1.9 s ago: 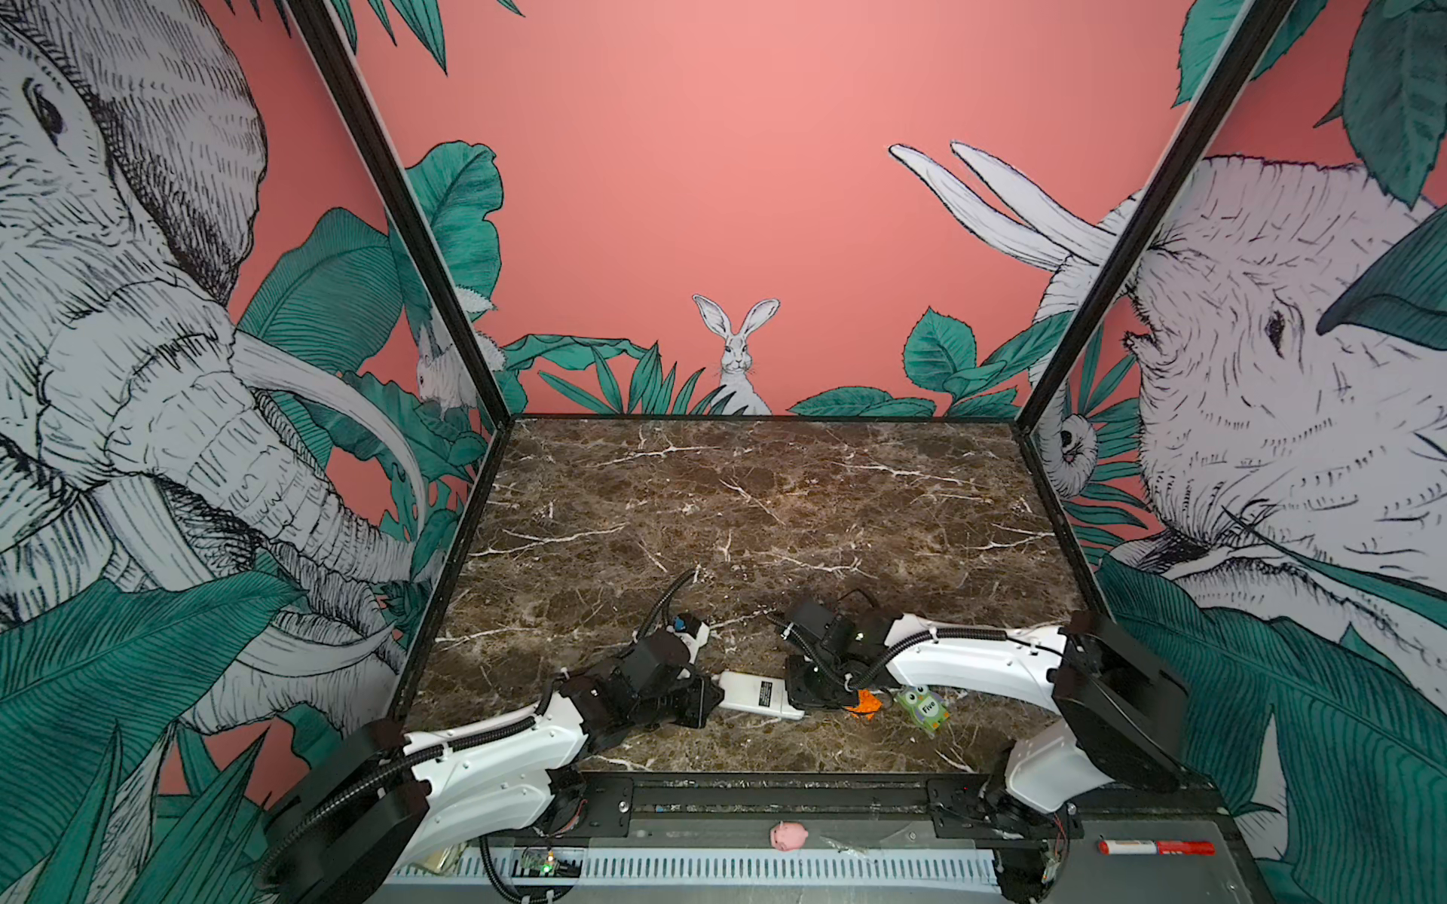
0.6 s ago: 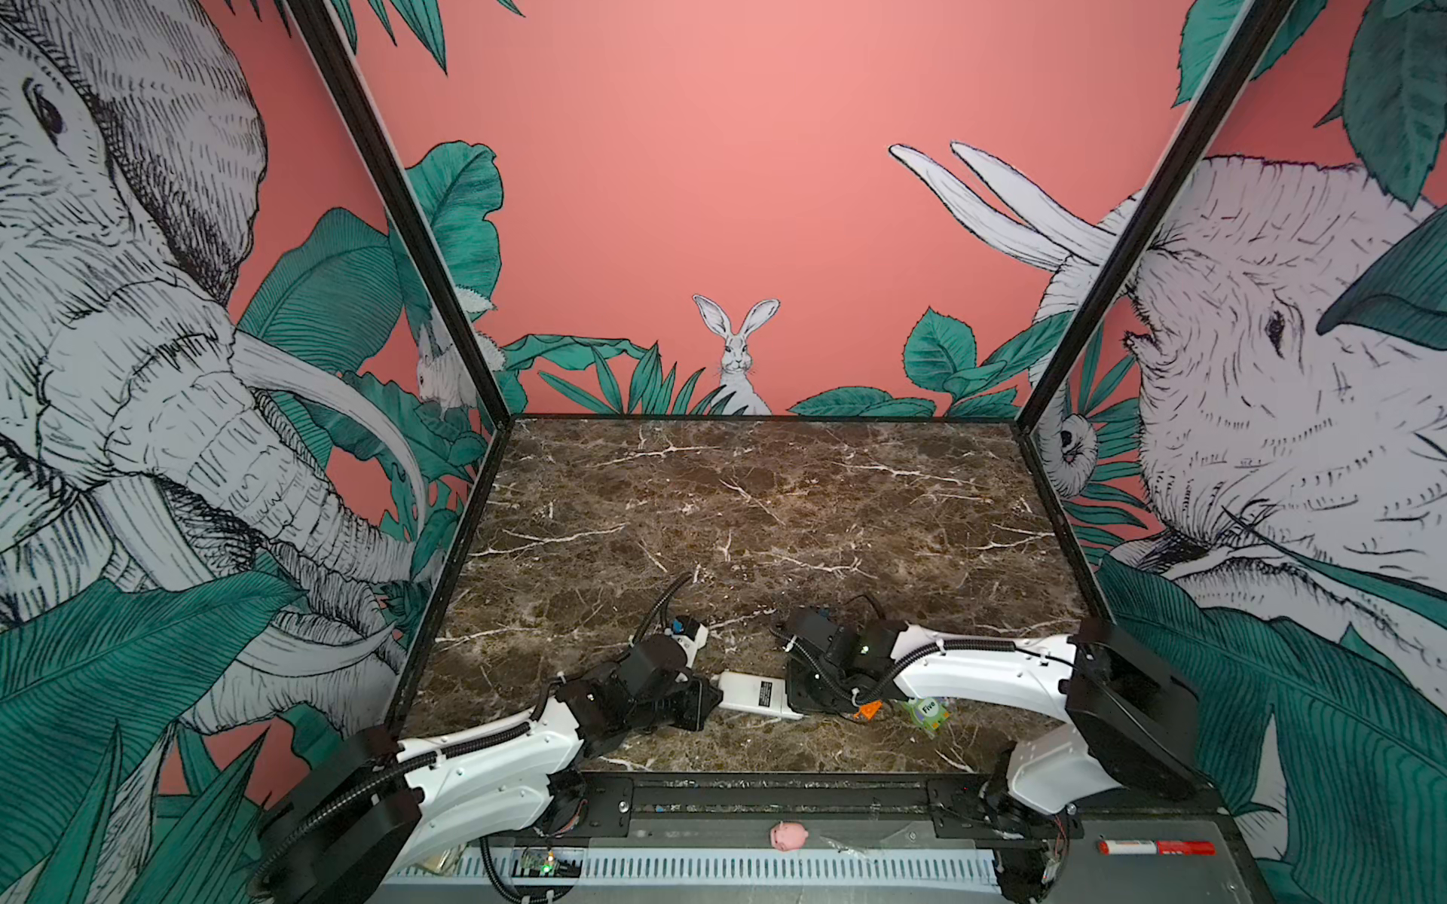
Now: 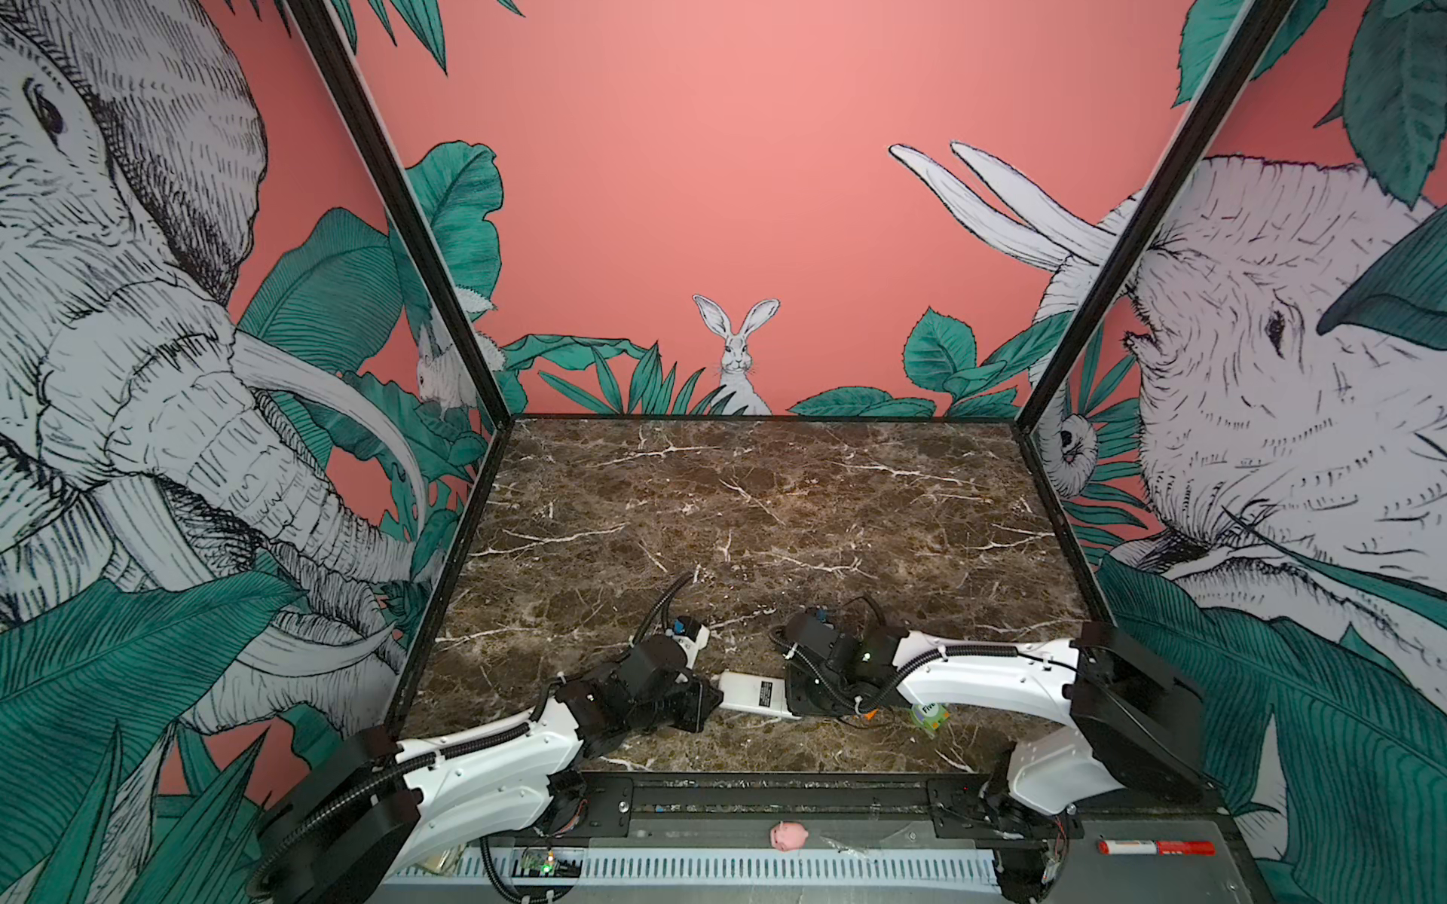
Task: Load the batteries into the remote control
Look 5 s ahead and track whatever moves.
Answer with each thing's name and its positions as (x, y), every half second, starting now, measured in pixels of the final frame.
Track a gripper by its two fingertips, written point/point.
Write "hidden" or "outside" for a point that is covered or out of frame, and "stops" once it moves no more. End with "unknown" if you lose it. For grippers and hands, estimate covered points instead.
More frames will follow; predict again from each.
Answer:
white and red remote control: (760, 694) (760, 694) (758, 695) (757, 696) (757, 696) (757, 696) (757, 696) (757, 696) (757, 691) (766, 685) (774, 654)
left gripper: (719, 703)/(721, 689) (719, 703)/(721, 689) (715, 711)/(717, 698) (714, 708)/(716, 695) (718, 684)/(719, 671) (716, 664)/(716, 650) (711, 657)/(711, 643) (710, 654)/(710, 640) (710, 653)/(710, 640) (710, 648)/(710, 632) (719, 633)/(720, 615)
right gripper: (791, 712)/(796, 696) (789, 712)/(794, 696) (779, 718)/(782, 697) (770, 722)/(770, 692) (763, 727)/(767, 683) (763, 730)/(775, 683) (767, 725)/(777, 680) (770, 724)/(778, 680) (769, 716)/(781, 680) (778, 710)/(794, 680) (779, 680)/(799, 656)

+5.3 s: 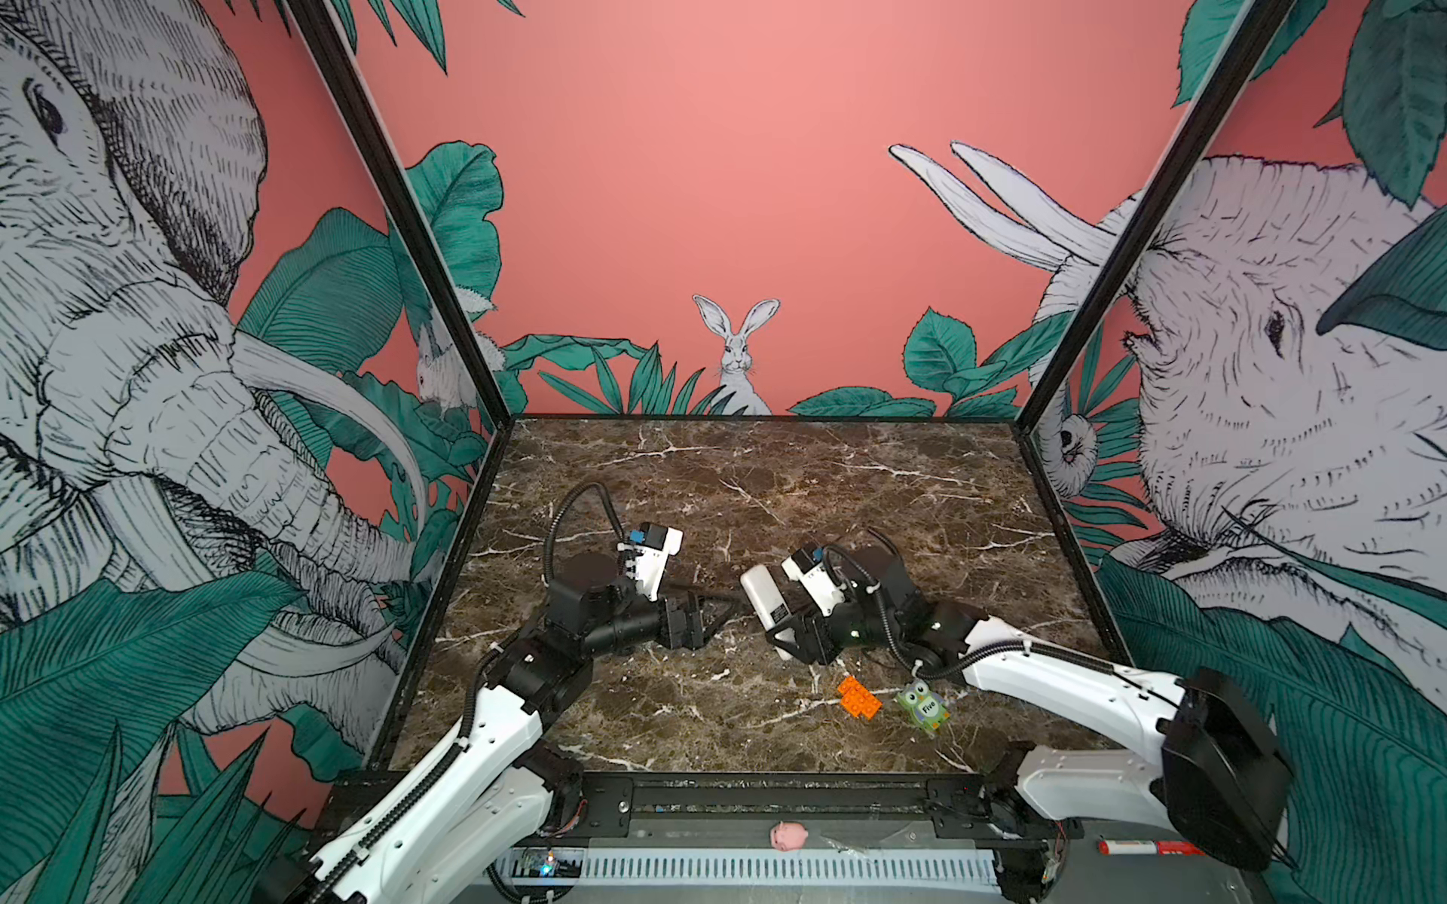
white and red remote control: (775, 612) (757, 590) (751, 583) (753, 584) (755, 585) (743, 588) (719, 606) (694, 624) stops
left gripper: (732, 617)/(735, 599) (753, 610)/(748, 585) (764, 603)/(755, 583) (767, 603)/(758, 583) (770, 603)/(761, 583) (753, 601)/(754, 589) (715, 612)/(734, 609) (676, 624)/(715, 628) (673, 630)/(714, 633) stops
right gripper: (771, 640)/(794, 619) (757, 624)/(766, 601) (751, 617)/(760, 597) (752, 619)/(761, 598) (753, 621)/(762, 599) (763, 626)/(767, 594) (787, 636)/(780, 604) (812, 646)/(794, 615) (809, 646)/(791, 615) (809, 646)/(791, 615) (819, 643)/(802, 610)

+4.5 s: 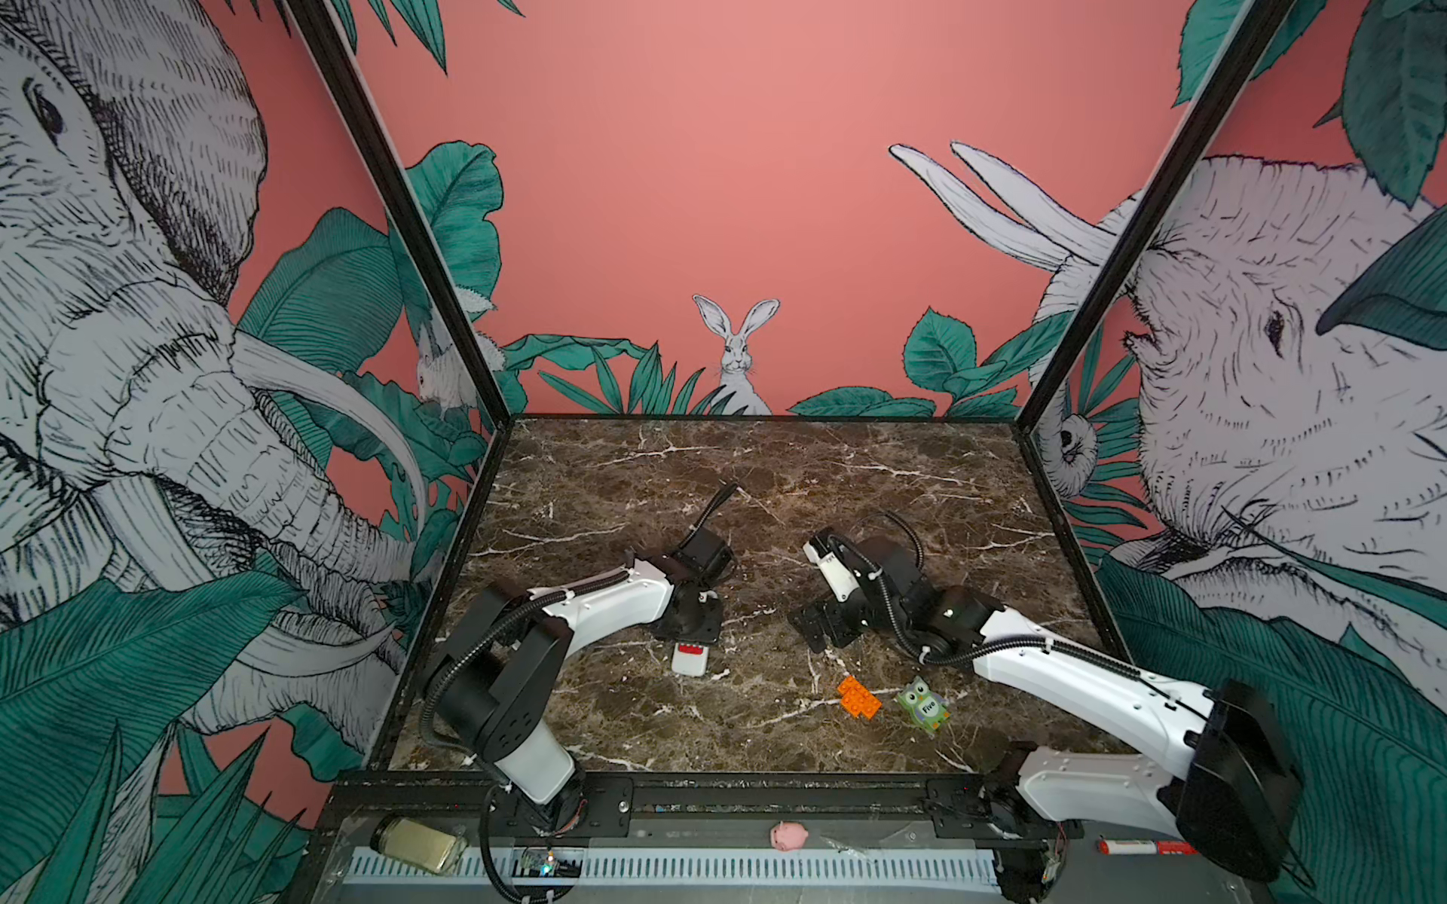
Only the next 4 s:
left gripper: (672, 633)/(712, 635) (662, 633)/(721, 635) (647, 619)/(711, 623) (600, 588)/(652, 591) (553, 572)/(615, 578) (531, 576)/(600, 578) (540, 559)/(611, 559) stops
right gripper: (809, 646)/(791, 615) (819, 643)/(802, 610) (856, 637)/(842, 599) (924, 624)/(918, 579) (964, 614)/(960, 572) (954, 609)/(951, 572) (943, 593)/(941, 562) (942, 581)/(939, 549) (938, 581)/(934, 549)

